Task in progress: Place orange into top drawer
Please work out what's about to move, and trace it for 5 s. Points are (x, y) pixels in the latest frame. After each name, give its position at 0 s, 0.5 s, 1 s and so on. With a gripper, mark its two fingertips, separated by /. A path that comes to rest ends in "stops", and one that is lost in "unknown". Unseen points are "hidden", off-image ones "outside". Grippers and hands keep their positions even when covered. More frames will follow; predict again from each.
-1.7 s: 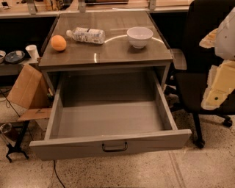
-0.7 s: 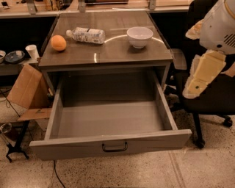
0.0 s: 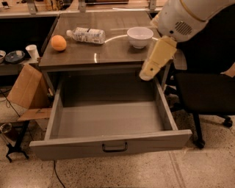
robot gripper with yellow fingers: (145, 77)/(152, 23) (116, 67)/(132, 19) (101, 60)/(123, 17) (94, 55)/(119, 15) (82, 51)/(108, 15) (59, 42)/(84, 13) (45, 40)/(70, 14) (39, 40)/(64, 16) (37, 45)/(61, 21) (39, 48)/(59, 26) (44, 51)/(63, 29)

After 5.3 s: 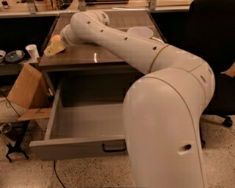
orange: (58, 43) (58, 43) (58, 43) (58, 43) (58, 43) (63, 38) (64, 33) (72, 40) (82, 50) (90, 71) (94, 95)
robot gripper with yellow fingers: (47, 54)/(65, 32) (44, 53)/(62, 31) (43, 52)/(59, 32) (44, 49)/(57, 34) (47, 45)/(56, 37) (51, 40)/(60, 32) (51, 35)/(60, 28) (59, 41)/(67, 33) (69, 52)/(76, 43) (78, 73)/(85, 64) (82, 97)/(89, 87)

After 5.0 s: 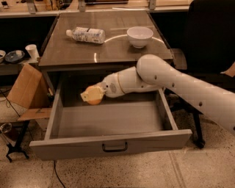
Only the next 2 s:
orange: (94, 95) (95, 108) (97, 113) (97, 118) (93, 131)
robot gripper with yellow fingers: (82, 97)/(89, 87) (84, 110)/(90, 101) (86, 115)/(93, 106) (86, 118)/(97, 106) (82, 123)/(105, 106)

